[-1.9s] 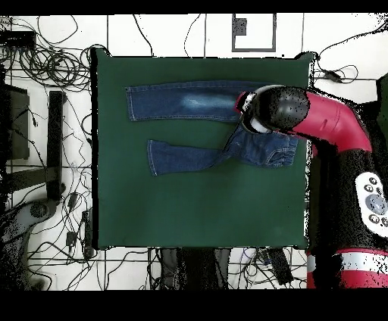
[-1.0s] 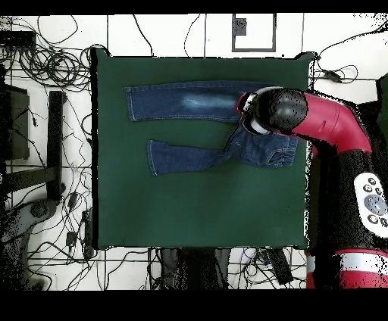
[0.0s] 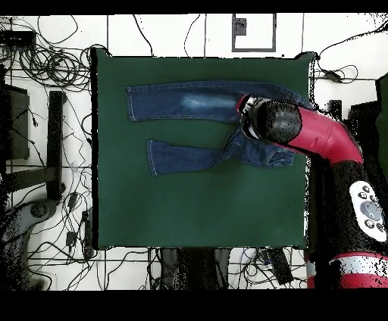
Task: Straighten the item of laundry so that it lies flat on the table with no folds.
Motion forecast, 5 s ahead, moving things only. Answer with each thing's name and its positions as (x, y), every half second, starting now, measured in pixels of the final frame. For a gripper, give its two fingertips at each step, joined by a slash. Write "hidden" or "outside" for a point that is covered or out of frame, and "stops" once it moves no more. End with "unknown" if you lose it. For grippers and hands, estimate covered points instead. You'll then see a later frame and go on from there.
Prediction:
gripper: (249, 104)/(260, 110) (254, 110)/(264, 117) (259, 110)/(269, 117) (262, 102)/(272, 109) (257, 111)/(266, 118) (253, 121)/(261, 128) (247, 127)/(255, 133) (247, 127)/(255, 133) (248, 131)/(257, 137) (252, 137)/(261, 142) (252, 137)/(261, 142)

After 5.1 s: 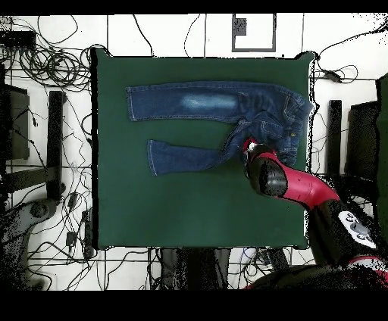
gripper: (252, 137)/(261, 142) (252, 137)/(262, 142) (255, 138)/(264, 143) (261, 140)/(270, 146) (264, 142)/(272, 147) (264, 142)/(272, 148) (264, 145)/(272, 151) (266, 157)/(274, 163) (262, 167)/(271, 172) (249, 168)/(258, 173) (242, 168)/(251, 173)

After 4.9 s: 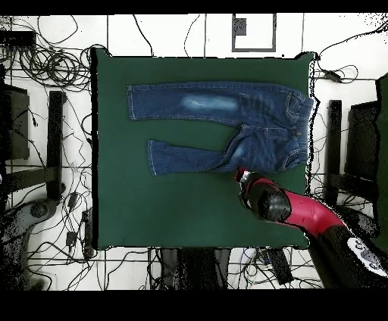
gripper: (242, 168)/(251, 173) (242, 164)/(251, 170) (239, 160)/(249, 165) (230, 158)/(240, 163) (222, 157)/(233, 162) (222, 150)/(233, 156) (232, 149)/(243, 156) (234, 152)/(244, 159) (229, 151)/(239, 157) (223, 145)/(233, 152) (220, 142)/(230, 149)

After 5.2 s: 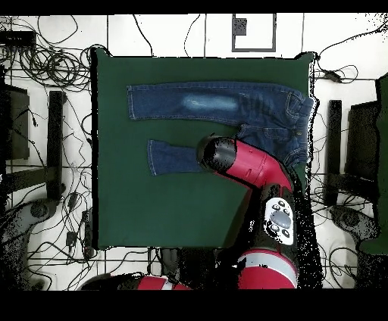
gripper: (220, 142)/(230, 149) (223, 145)/(232, 153) (217, 143)/(226, 151) (212, 142)/(221, 149) (221, 146)/(230, 153) (224, 149)/(233, 156) (225, 148)/(234, 155) (225, 147)/(234, 154) (224, 145)/(233, 153) stops

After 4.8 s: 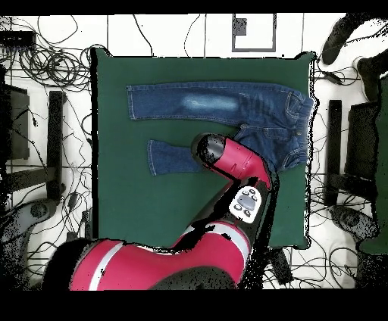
gripper: (222, 146)/(231, 153) (222, 145)/(231, 153) (226, 145)/(229, 148) (228, 146)/(228, 146) (227, 146)/(227, 146) (224, 144)/(224, 144) (222, 140)/(222, 140) (218, 132)/(218, 132) (215, 131)/(215, 131) stops

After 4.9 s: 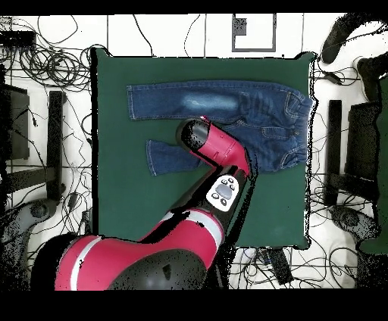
gripper: (215, 130)/(215, 130) (215, 129)/(215, 129) (209, 122)/(216, 131) (208, 122)/(215, 131) (205, 120)/(212, 129) (193, 117)/(201, 126) (188, 112)/(197, 122) (188, 112)/(197, 122) (189, 112)/(197, 123) (196, 120)/(204, 131) (203, 126)/(211, 136)

